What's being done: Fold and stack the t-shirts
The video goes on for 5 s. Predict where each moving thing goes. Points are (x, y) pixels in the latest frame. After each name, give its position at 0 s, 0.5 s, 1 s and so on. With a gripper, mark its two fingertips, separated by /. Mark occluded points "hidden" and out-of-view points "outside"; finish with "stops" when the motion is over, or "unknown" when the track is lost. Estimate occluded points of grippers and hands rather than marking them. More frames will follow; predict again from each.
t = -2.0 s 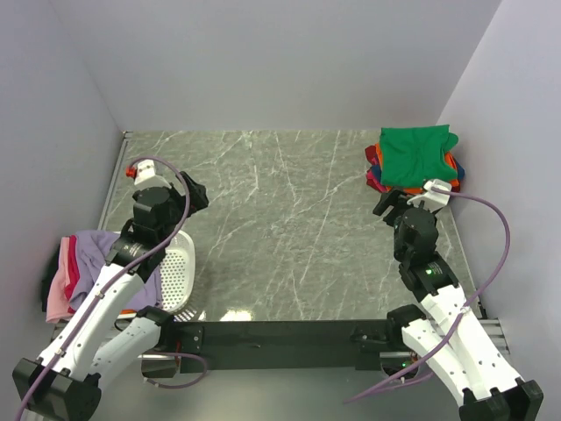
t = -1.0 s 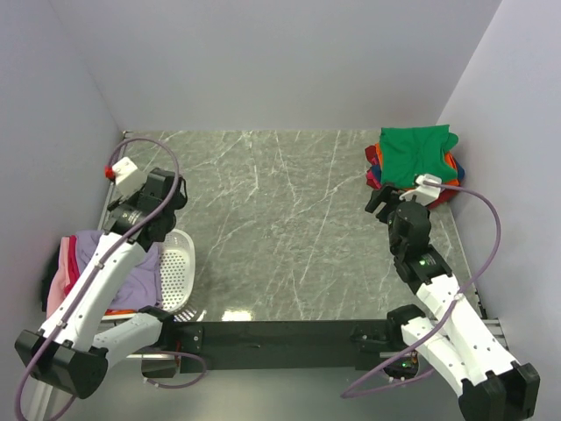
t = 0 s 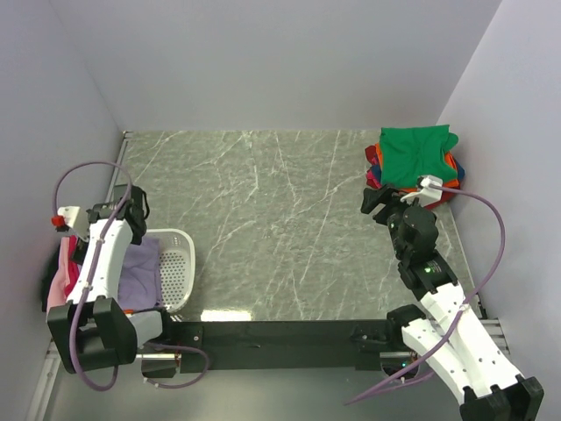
lavender t-shirt: (117, 270) (117, 270) (125, 240) (228, 131) (277, 176) (320, 218) (320, 218) (320, 218) (320, 218) (321, 220) (307, 196)
robot's left gripper: (91, 273)/(100, 244) (91, 265)/(91, 264) (94, 192)/(94, 192) (223, 107)/(223, 107) (222, 191)/(246, 184) (276, 220)/(300, 224) (294, 241)/(317, 251) (297, 246)/(318, 258) (299, 250)/(311, 257) (285, 234)/(285, 234) (239, 159)/(239, 159)
robot's right gripper: (367, 188)/(389, 196) (366, 189)/(389, 197) (361, 189)/(383, 196) (363, 185)/(385, 193) (362, 183)/(384, 190) (348, 196)/(370, 203) (358, 200)/(377, 209) (365, 207)/(384, 216) (373, 216)/(381, 221) (378, 205)/(378, 205) (377, 167)/(377, 167)

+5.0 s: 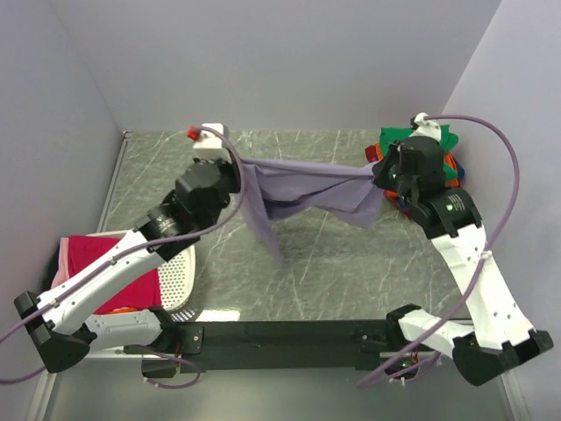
lavender t-shirt: (305, 193) (287, 220) (281, 227) (281, 227) (282, 227) (287, 223) (313, 208) (349, 205) (365, 205) (365, 209) (365, 212)
robot's left gripper: (239, 159)/(239, 159) (231, 179)/(236, 179) (260, 209)/(264, 209) (257, 218)/(261, 218) (256, 217)/(261, 218) (255, 223)/(259, 223) (259, 222)/(264, 224) (272, 225)/(277, 227) (286, 261)/(291, 264) (278, 259)/(284, 262) (278, 252)/(285, 255)
robot's right gripper: (377, 167)/(377, 167) (354, 195)/(370, 199) (350, 207)/(364, 211) (347, 211)/(358, 215) (351, 218)/(357, 220) (360, 206)/(360, 206) (397, 130)/(397, 130) (423, 103)/(423, 103) (420, 98)/(420, 98) (418, 107)/(418, 107) (418, 110)/(418, 110)

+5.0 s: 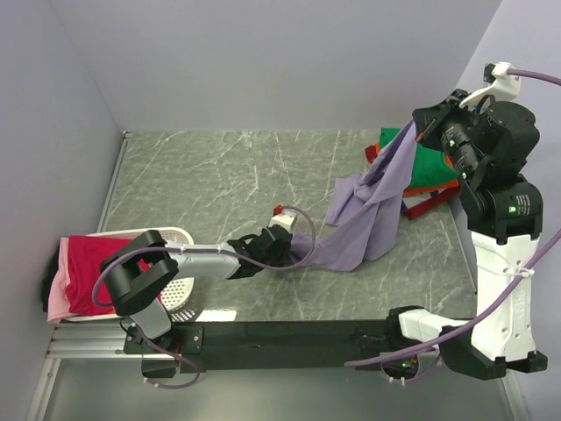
lavender t-shirt: (365, 212) (364, 213) (358, 213) (329, 206) (311, 189) (304, 198) (318, 251) (308, 238) (289, 137) (305, 175) (327, 244)
robot's left gripper: (278, 251)/(285, 254) (283, 254)/(290, 258) (269, 246)/(269, 246) (225, 192)/(225, 192) (176, 167)/(176, 167) (123, 138)/(123, 138) (99, 131)/(99, 131) (182, 111)/(182, 111) (175, 68)/(175, 68) (134, 84)/(134, 84) (124, 101)/(124, 101)
robot's right gripper: (418, 110)/(418, 110) (416, 111)/(416, 111) (414, 117)/(414, 117) (424, 119)/(424, 119) (449, 108)/(449, 108) (493, 122)/(493, 122) outside (455, 69)/(455, 69) (408, 50)/(408, 50) (511, 75)/(511, 75) outside

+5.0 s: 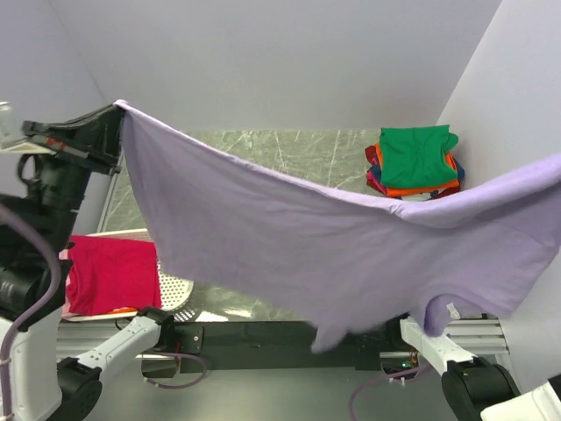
lavender t-shirt: (328, 245) (307, 237) (298, 233) stops
robot's left gripper: (124, 101)/(124, 101) (199, 131)/(199, 131) (186, 142)/(192, 140) (268, 171)/(275, 171) (263, 204)/(270, 204) (262, 206)/(268, 206) (260, 206)/(266, 205) (257, 207)/(263, 206) (256, 208)/(262, 207) (254, 211)/(260, 210) (264, 201)/(270, 200)
robot's right gripper: outside (414, 68)/(414, 68) (344, 115)/(366, 122) (330, 127)/(348, 131) (324, 148)/(340, 151) (324, 159)/(338, 162) (321, 168)/(332, 171) (326, 168)/(326, 168) (320, 153)/(320, 153) (303, 132)/(315, 137) (318, 148)/(331, 153)

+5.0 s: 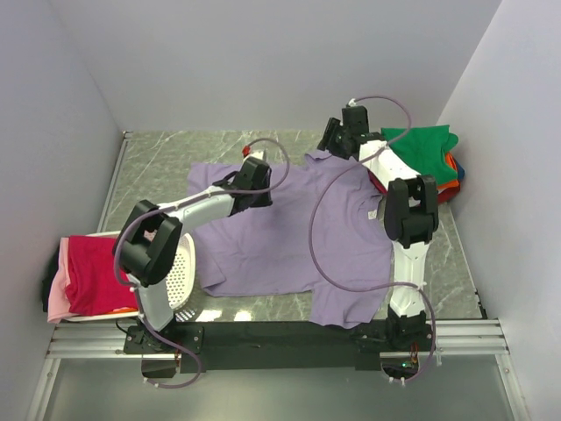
robot's left gripper: (264, 200)/(270, 200) (293, 200)/(299, 200) (304, 218)/(310, 218) (308, 235)/(314, 236) (308, 240)/(313, 241) (308, 240)/(313, 240) (306, 240)/(311, 241) (306, 239)/(311, 240) (306, 239)/(311, 240) (309, 215)/(315, 217) (249, 201)/(255, 201)
robot's right gripper: (318, 148)/(331, 153) (319, 156)/(327, 159) (311, 157)/(317, 158) (313, 160)/(313, 160) (310, 142)/(311, 142) (312, 132)/(319, 135) (323, 148)/(330, 150) (317, 158)/(324, 160) (305, 154)/(311, 156) (323, 126)/(332, 129) (337, 177)/(346, 179)

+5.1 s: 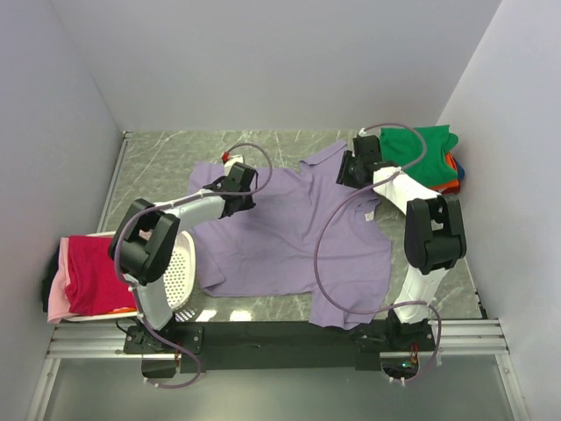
lavender t-shirt: (295, 232) (295, 232) (294, 228) (290, 224) (287, 221) stops
robot's left gripper: (243, 203)/(249, 202) (237, 202)/(243, 200) (239, 191)/(245, 190) (240, 183)/(245, 182) (232, 182)/(237, 180) (232, 189)/(238, 187) (237, 196)/(242, 194) (235, 197)/(241, 196) stops
robot's right gripper: (338, 180)/(347, 183) (335, 185)/(343, 187) (330, 183)/(336, 184) (328, 173)/(333, 174) (333, 165)/(345, 169) (340, 172)/(359, 177) (336, 186)/(354, 190) (332, 184)/(348, 187) (331, 181)/(347, 183) (341, 161)/(357, 165) (350, 173)/(366, 176)

